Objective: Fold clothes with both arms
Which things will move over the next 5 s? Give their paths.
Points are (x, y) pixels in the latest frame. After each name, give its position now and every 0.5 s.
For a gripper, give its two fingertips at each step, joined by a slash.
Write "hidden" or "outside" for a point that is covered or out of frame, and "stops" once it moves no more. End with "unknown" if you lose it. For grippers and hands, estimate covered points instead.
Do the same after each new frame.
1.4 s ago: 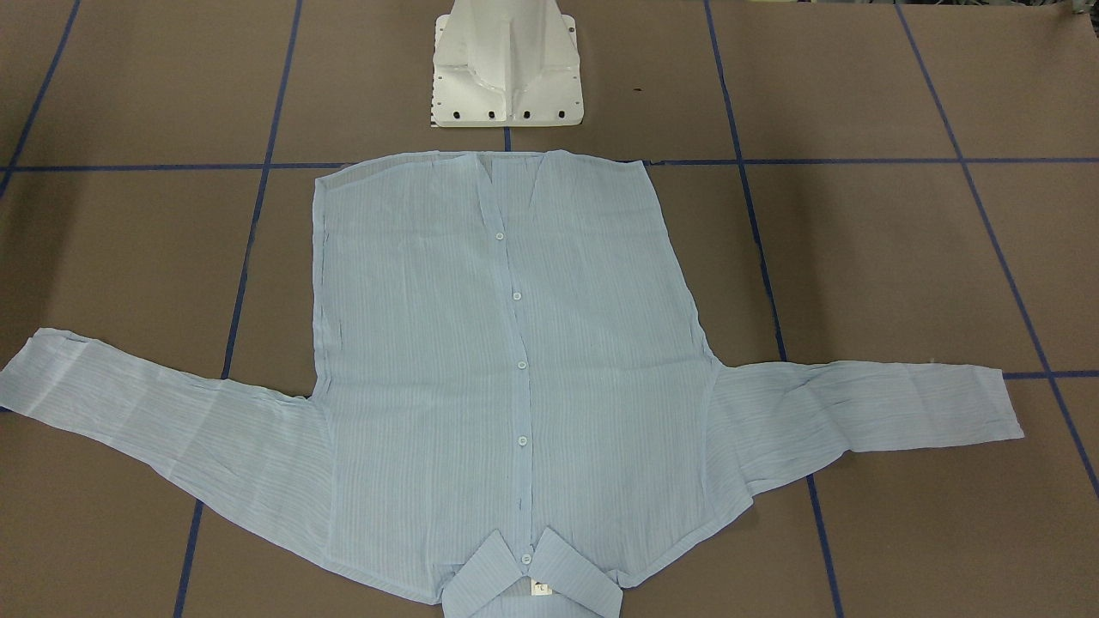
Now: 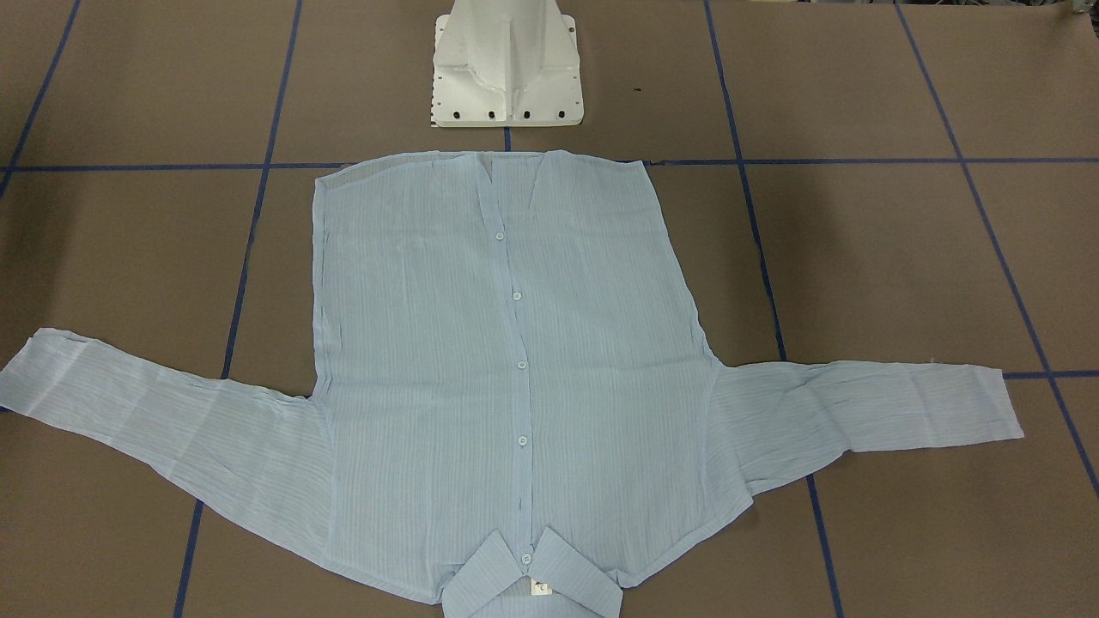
light blue button-up shirt: (508, 393) (508, 393) (508, 393) (508, 393) (508, 393) (508, 393) (508, 392) (508, 391) (508, 391) (521, 391) (535, 390)
robot's left gripper: outside outside/(1095, 279) outside/(1092, 285) stops
robot's right gripper: outside outside (18, 335)/outside (64, 334)/(5, 340) (60, 335)/(6, 340) (59, 338)/(16, 342) (51, 340)/(27, 342) (32, 343)/(31, 343) (28, 343)/(26, 343) (152, 358)/(150, 358) (380, 339)/(378, 340)

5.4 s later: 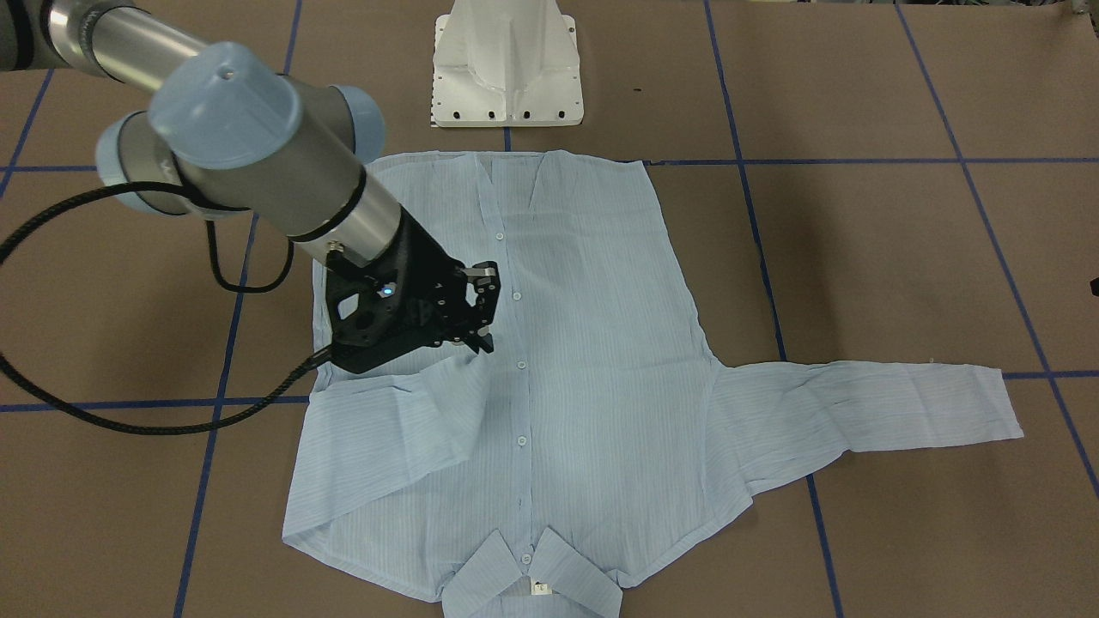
robot's left gripper: outside/(1093, 291) outside/(1094, 292) outside/(1096, 295) outside/(1096, 297) outside/(1055, 335) (1043, 358)/(993, 364) (1016, 361)/(974, 368) (1010, 365)/(976, 371) (1006, 371)/(977, 376) (999, 375)/(981, 377) (989, 378)/(988, 378)
robot's right gripper: (498, 351)/(496, 352) (555, 366)/(553, 367) (622, 346)/(610, 351) (666, 330)/(608, 351) (642, 323)/(574, 334) (563, 322)/(492, 327) (468, 319)/(395, 331) (458, 320)/(384, 333) stops

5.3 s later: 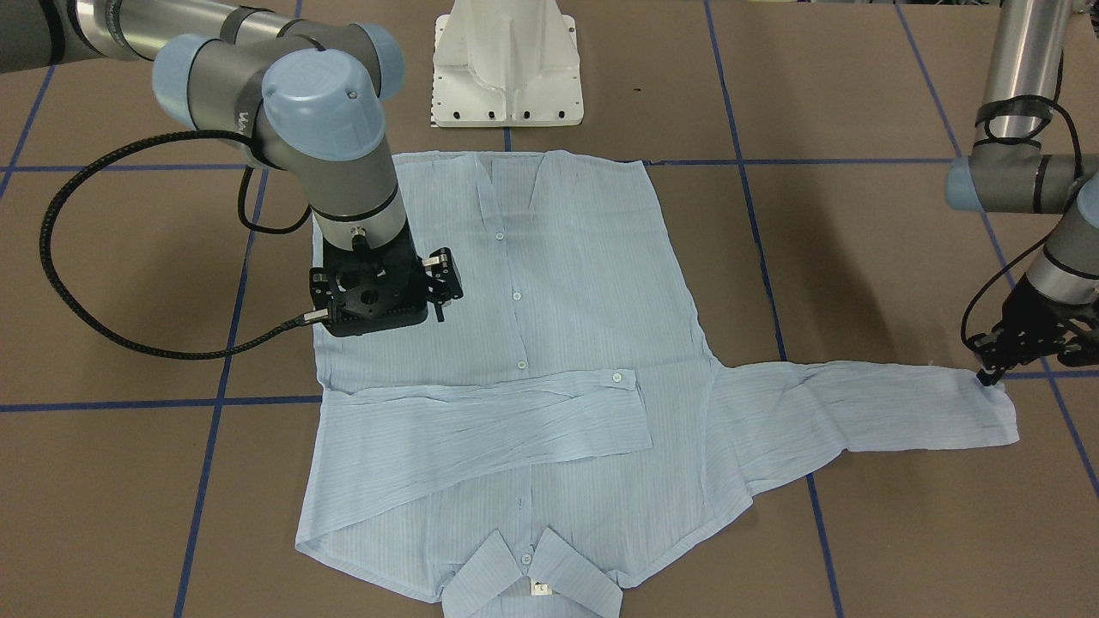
light blue button-up shirt: (548, 388) (545, 388) (534, 387) (521, 385) (513, 383) stops
robot's left gripper: (984, 382)/(983, 382) (962, 382)/(962, 383) (841, 373)/(841, 373) (625, 354)/(625, 354) (527, 368)/(527, 368) (495, 362)/(495, 362) (475, 367)/(475, 367) (440, 372)/(440, 373) (391, 334)/(361, 350) (453, 331)/(400, 353) (555, 271)/(502, 283)
robot's right gripper: (437, 318)/(363, 330) (356, 319)/(281, 334) (251, 329)/(173, 349) (158, 332)/(77, 356) (129, 332)/(49, 356) (125, 334)/(45, 358) (122, 338)/(43, 361) (121, 340)/(42, 364) (124, 347)/(45, 370) (133, 344)/(55, 367) (180, 304)/(108, 321)

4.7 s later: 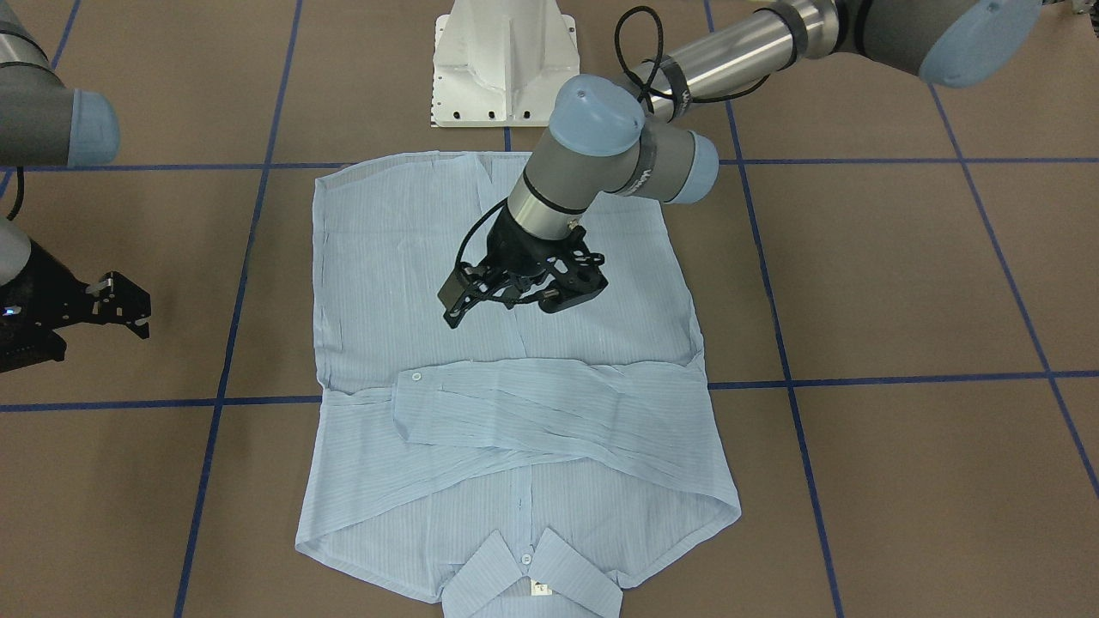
robot's left gripper: (499, 309)/(447, 326) (593, 242)/(538, 251) (650, 195)/(594, 194) (658, 190)/(602, 188) (660, 191)/(604, 190) (660, 192)/(604, 191) (660, 192)/(604, 191) (660, 192)/(604, 191) (660, 193)/(605, 191) (673, 195)/(621, 196) (671, 174)/(624, 180)
robot's right gripper: (144, 333)/(66, 354) (213, 281)/(148, 297) (281, 228)/(224, 240) (333, 198)/(278, 207) (348, 193)/(297, 200) (342, 194)/(304, 199) (339, 192)/(309, 196) (334, 192)/(316, 194) (329, 191)/(317, 193) (330, 183)/(329, 183) (336, 183)/(336, 183)

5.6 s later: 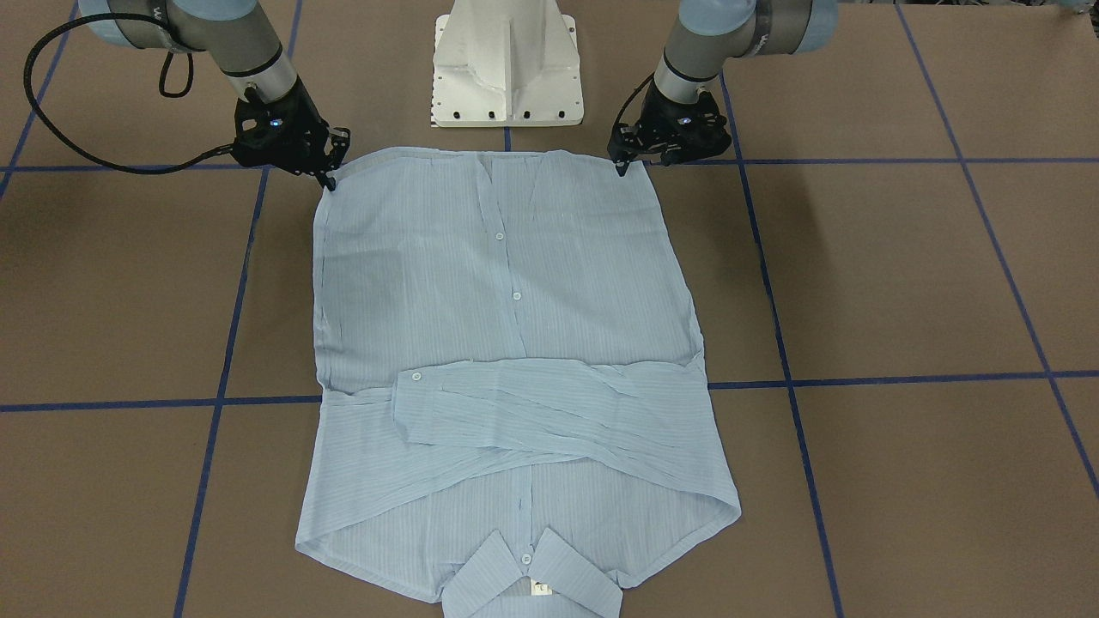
light blue button-up shirt: (512, 381) (512, 381) (512, 381) (512, 381) (512, 382) (512, 382) (512, 384) (513, 386) (514, 393) (515, 402) (516, 416)
robot's left gripper: (661, 165)/(620, 174) (659, 172)/(623, 181) (654, 170)/(622, 179) (644, 174)/(629, 178) (635, 174)/(635, 174) (644, 182)/(643, 183) (646, 184)/(645, 185) (642, 178)/(642, 178) (647, 181)/(647, 181) (656, 176)/(656, 176) (685, 204)/(684, 204)
robot's right gripper: (332, 188)/(332, 188) (330, 190)/(330, 190) (330, 190)/(329, 190) (328, 191)/(328, 191) (327, 194)/(327, 194) (326, 203)/(325, 203) (315, 208)/(315, 208) (308, 211)/(308, 211) (296, 222)/(296, 222) (296, 235)/(296, 235) (285, 277)/(284, 277)

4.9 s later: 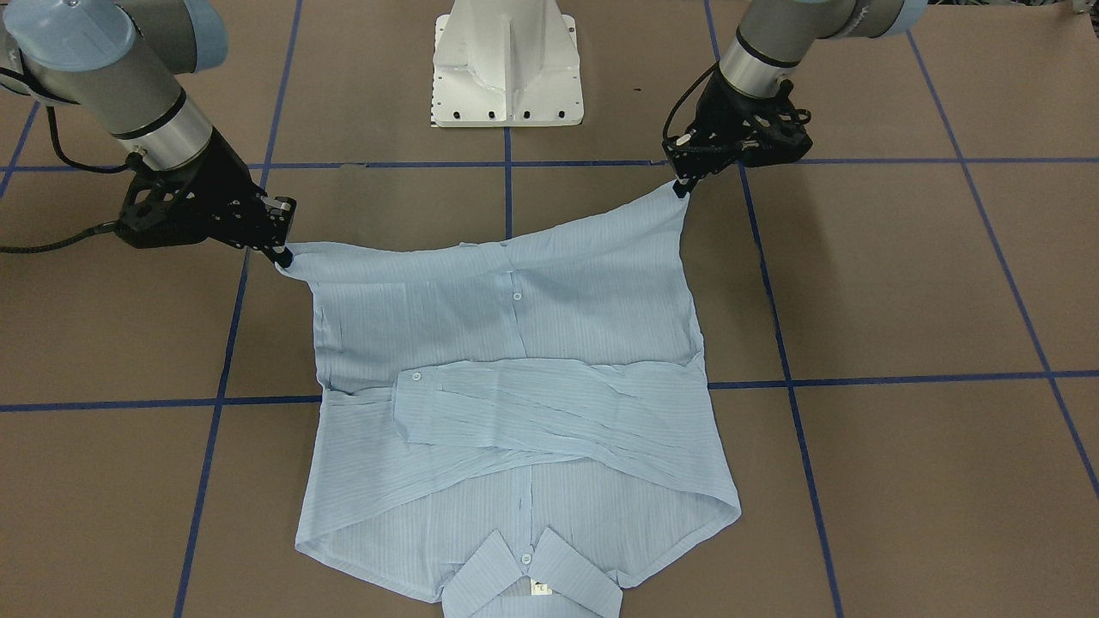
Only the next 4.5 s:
light blue button-up shirt: (515, 409) (517, 436) (516, 450) (515, 458) stops
robot's left gripper: (678, 195)/(677, 195) (697, 253)/(696, 253) (726, 348)/(726, 348) (751, 449)/(751, 449) (754, 497)/(754, 498) (759, 501)/(759, 501) (761, 496)/(752, 504) (780, 477)/(737, 511) (780, 466)/(735, 500) (778, 460)/(733, 494)
robot's right gripper: (287, 262)/(287, 262) (280, 331)/(280, 331) (266, 411)/(265, 411) (263, 468)/(262, 468) (269, 497)/(268, 497) (286, 515)/(286, 515) (305, 514)/(297, 512) (320, 509)/(264, 498) (335, 433)/(270, 427) (340, 406)/(283, 402)

